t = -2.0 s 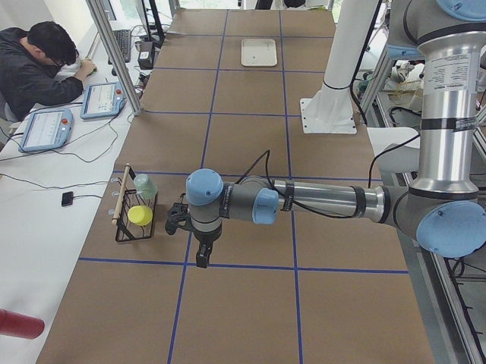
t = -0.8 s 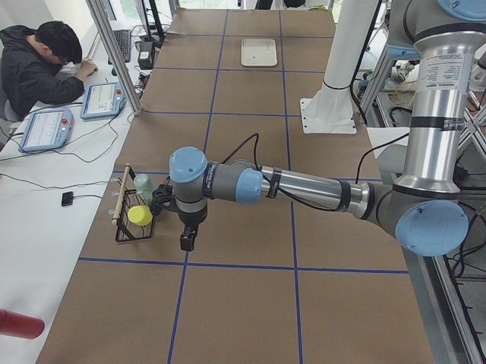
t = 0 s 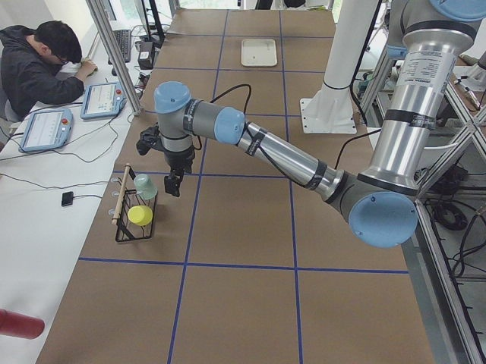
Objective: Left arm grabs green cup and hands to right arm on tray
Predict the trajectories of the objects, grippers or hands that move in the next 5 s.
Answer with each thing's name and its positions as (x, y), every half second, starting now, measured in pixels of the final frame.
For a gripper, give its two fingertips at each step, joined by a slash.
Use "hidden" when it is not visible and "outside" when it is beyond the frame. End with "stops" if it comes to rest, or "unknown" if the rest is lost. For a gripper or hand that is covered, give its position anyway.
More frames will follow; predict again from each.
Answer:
robot's left gripper: (177, 194)/(189, 173) (183, 181)/(194, 161) (177, 175)/(188, 156) (179, 171)/(183, 151) (174, 174)/(175, 155) (169, 183)/(169, 165) (160, 188)/(161, 171) (153, 183)/(154, 166) (151, 188)/(152, 171) (149, 190)/(150, 174) (143, 188)/(145, 172)

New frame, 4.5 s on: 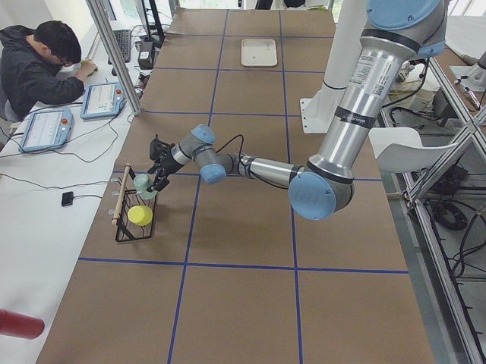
pale green cup: (145, 187) (145, 187) (145, 187) (145, 187) (145, 187) (145, 187) (145, 187) (145, 187) (142, 184) (139, 181) (136, 176)
robot's left gripper: (149, 190)/(150, 174) (144, 188)/(145, 172) (142, 188)/(144, 173) (140, 190)/(141, 175) (137, 191)/(139, 177) (136, 189)/(138, 176) (136, 189)/(137, 177) (136, 189)/(137, 178) (133, 187)/(135, 176) (130, 182)/(131, 171) (129, 176)/(130, 165)

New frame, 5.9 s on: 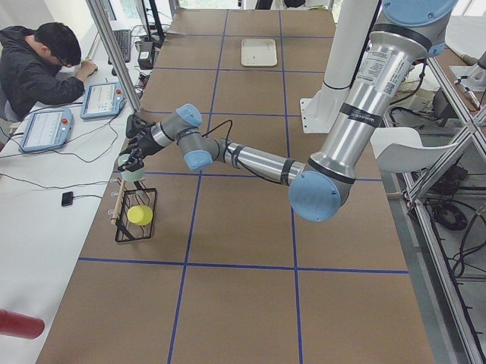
pale green cup: (131, 168) (133, 153) (135, 138) (151, 125) (166, 113) (182, 99) (197, 85) (212, 71) (221, 57) (227, 50) (232, 48)
robot's left gripper: (121, 170)/(122, 158) (118, 153)/(120, 140) (126, 142)/(124, 128) (150, 130)/(144, 116) (167, 120)/(160, 106) (186, 111)/(178, 98) (200, 96)/(191, 84) (216, 80)/(206, 71) (226, 71)/(214, 63) (231, 64)/(219, 58) (233, 64)/(221, 57)
robot's right gripper: (240, 7)/(240, 2) (238, 5)/outside (233, 5)/(234, 0) (222, 3)/outside (211, 12)/(212, 9) (209, 24)/(211, 26) (212, 27)/(214, 33) (222, 30)/(222, 40) (232, 33)/(231, 45) (240, 37)/(237, 51) (241, 38)/(239, 52)

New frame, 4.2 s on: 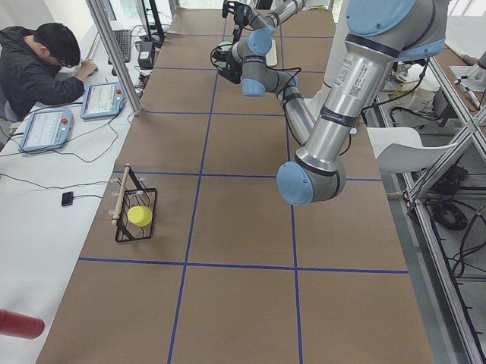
pale green cup: (225, 52) (229, 49) (234, 47) (237, 45) (240, 44) (242, 43) stops
robot's left gripper: (228, 67)/(217, 60) (231, 64)/(219, 57) (236, 64)/(225, 58) (239, 63)/(227, 57) (243, 62)/(231, 56) (246, 60)/(234, 55) (247, 60)/(235, 54) stops
robot's right gripper: (235, 35)/(234, 48) (241, 38)/(239, 52) (241, 39)/(239, 52) (241, 40)/(239, 53) (241, 41)/(240, 53) (242, 42)/(240, 54) (243, 44)/(241, 55) (243, 45)/(242, 54) (243, 46)/(242, 53) (242, 50)/(242, 52) (242, 50)/(241, 52)

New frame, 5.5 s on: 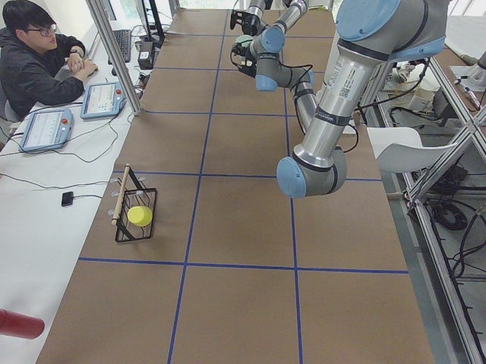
pale green cup: (245, 44) (242, 45) (234, 46) (222, 46) (220, 41) (219, 35) (224, 35) (229, 34) (235, 33) (241, 32) (246, 34)
robot's left gripper: (253, 62)/(236, 54) (253, 66)/(235, 56) (250, 71)/(234, 59) (241, 86)/(230, 69) (229, 97)/(221, 78) (223, 106)/(216, 87) (223, 110)/(216, 91) (223, 111)/(216, 92) (223, 112)/(216, 94) stops
robot's right gripper: (242, 51)/(241, 52) (239, 50)/(239, 51) (230, 52)/(230, 53) (219, 48)/(219, 49) (212, 40)/(212, 40) (215, 33)/(215, 33) (228, 34)/(228, 34) (231, 33)/(231, 33) (234, 29)/(234, 29) (239, 27)/(238, 27) (246, 30)/(246, 30)

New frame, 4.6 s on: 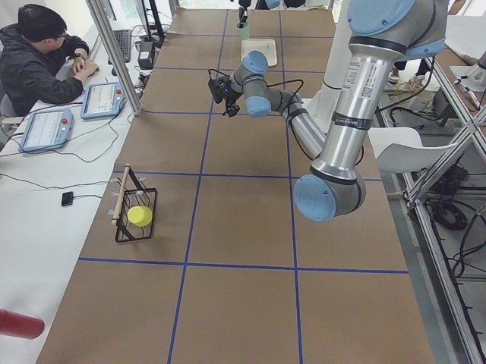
pale green cup: (243, 31) (247, 35) (251, 39) (253, 42) stops
robot's left gripper: (224, 114)/(216, 95) (224, 115)/(216, 97) (224, 117)/(216, 98) (224, 118)/(216, 99) (224, 118)/(216, 99) (224, 118)/(216, 99) (225, 117)/(217, 99) (222, 125)/(217, 107) (213, 150)/(213, 132) (207, 177)/(211, 160) (196, 202)/(198, 184)
robot's right gripper: (241, 28)/(240, 27) (247, 31)/(247, 31) (250, 37)/(250, 37) (252, 40)/(252, 40) (253, 42)/(252, 41) (254, 43)/(250, 37) (252, 35)/(248, 28) (249, 27)/(246, 21) (245, 21)/(243, 15) (243, 20)/(242, 13) (242, 18)/(241, 12)

